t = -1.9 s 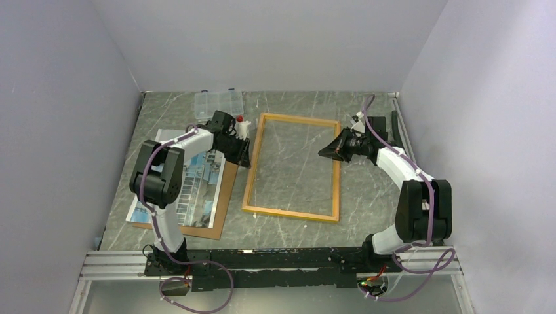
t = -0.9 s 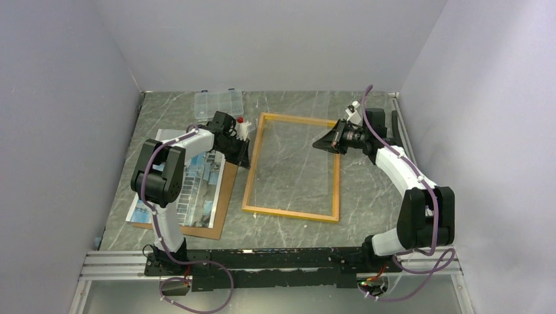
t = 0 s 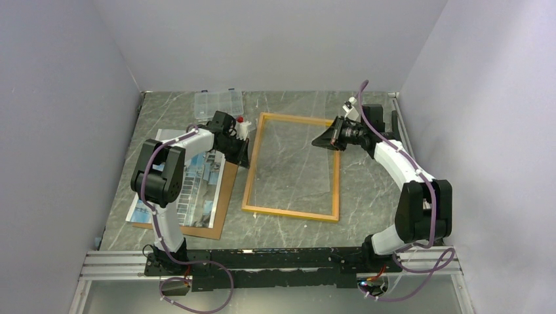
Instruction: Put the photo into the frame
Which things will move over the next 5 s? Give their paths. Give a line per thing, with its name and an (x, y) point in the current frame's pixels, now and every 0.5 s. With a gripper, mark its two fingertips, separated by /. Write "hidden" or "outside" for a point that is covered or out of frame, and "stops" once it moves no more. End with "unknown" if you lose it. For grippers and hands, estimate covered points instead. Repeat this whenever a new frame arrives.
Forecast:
robot's right gripper: (313, 143)/(313, 143) (315, 146)/(316, 146) (308, 144)/(308, 144) (302, 137)/(302, 137) (296, 135)/(296, 135) (303, 137)/(303, 137) (302, 143)/(302, 143) (304, 142)/(305, 142) (310, 145)/(310, 145) (305, 141)/(305, 141) (302, 138)/(302, 138)

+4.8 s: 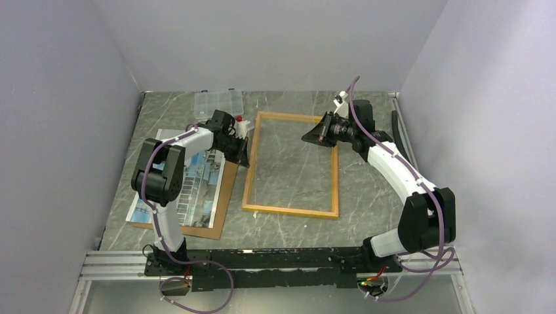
clear glazing sheet: (287, 149) (288, 151) (290, 157) (291, 160) (288, 156) (285, 153) (285, 152) (286, 153) (287, 155) (291, 160) (292, 161)
robot's right gripper: (302, 138)/(302, 138) (306, 141)/(306, 141) (310, 149)/(310, 149) (313, 155)/(313, 155) (306, 146)/(306, 147) (302, 142)/(302, 142) (303, 142)/(303, 142) (303, 144)/(303, 144) (306, 145)/(306, 145) (314, 155)/(314, 155) (315, 154)/(315, 154)

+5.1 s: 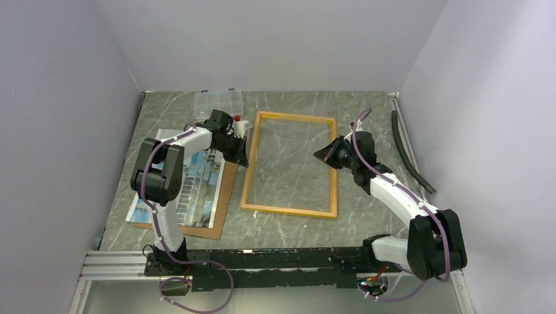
robot's left gripper: (248, 166)/(248, 166) (250, 167)/(250, 167) (250, 167)/(250, 167) (250, 167)/(250, 167) (250, 167)/(250, 167) (248, 164)/(248, 164) (247, 160)/(248, 160) (249, 163)/(249, 163) (251, 166)/(251, 166) (249, 167)/(251, 166) (241, 157)/(244, 158)

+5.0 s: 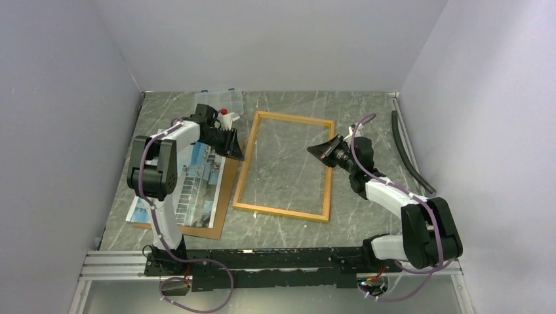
clear glazing sheet: (288, 157) (288, 155) (287, 154) (286, 153) (289, 157) (293, 163) stops
robot's left gripper: (241, 159)/(244, 159) (244, 166)/(244, 166) (246, 166)/(246, 166) stops
robot's right gripper: (308, 149)/(308, 149) (308, 148)/(309, 148) (307, 144)/(307, 144) (305, 142)/(305, 143) (310, 149)/(310, 149) (315, 157)/(315, 158) (314, 161)/(317, 164) (309, 158)/(323, 168) (312, 164)/(328, 173) (314, 165)/(330, 174) (315, 160)/(332, 170)

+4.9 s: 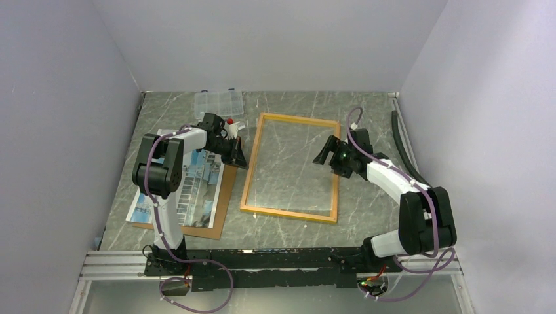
photo of a building: (182, 178) (182, 178) (182, 178) (182, 178) (182, 178) (182, 178) (182, 178) (182, 178) (184, 177) (188, 176) (192, 173)
robot's left gripper: (249, 168)/(249, 168) (249, 168)/(249, 168) (249, 168)/(249, 168) (251, 171)/(251, 171) (249, 169)/(251, 169) (152, 126)/(168, 124) (131, 180)/(142, 178) (133, 185)/(138, 184) (141, 183)/(142, 182) (147, 182)/(147, 182) (151, 180)/(151, 180)
robot's right gripper: (315, 161)/(332, 170) (317, 164)/(335, 173) (318, 162)/(337, 171) (324, 157)/(344, 167) (322, 155)/(343, 165) (236, 156)/(259, 158) (212, 173)/(234, 174) (210, 175)/(231, 177) (210, 171)/(230, 175) (210, 166)/(229, 173) (205, 164)/(221, 173)

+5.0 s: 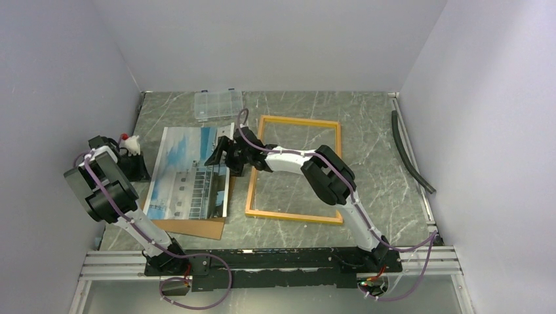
photo of a building: (192, 173) (193, 169) (256, 124) (302, 143) (297, 156) (286, 171) (287, 173) (303, 172) stops
robot's left gripper: (151, 180)/(152, 180) (155, 183)/(158, 182) (139, 167)/(158, 163) (140, 164)/(158, 160) (142, 165)/(160, 161) stops
robot's right gripper: (206, 164)/(221, 173) (216, 159)/(216, 159) (273, 122)/(273, 122) (300, 127)/(300, 127) (278, 145)/(278, 145) (257, 161)/(258, 161) (259, 161)/(259, 161) (280, 162)/(280, 162) (278, 155)/(279, 155) (281, 162)/(282, 162) (270, 157)/(289, 162)

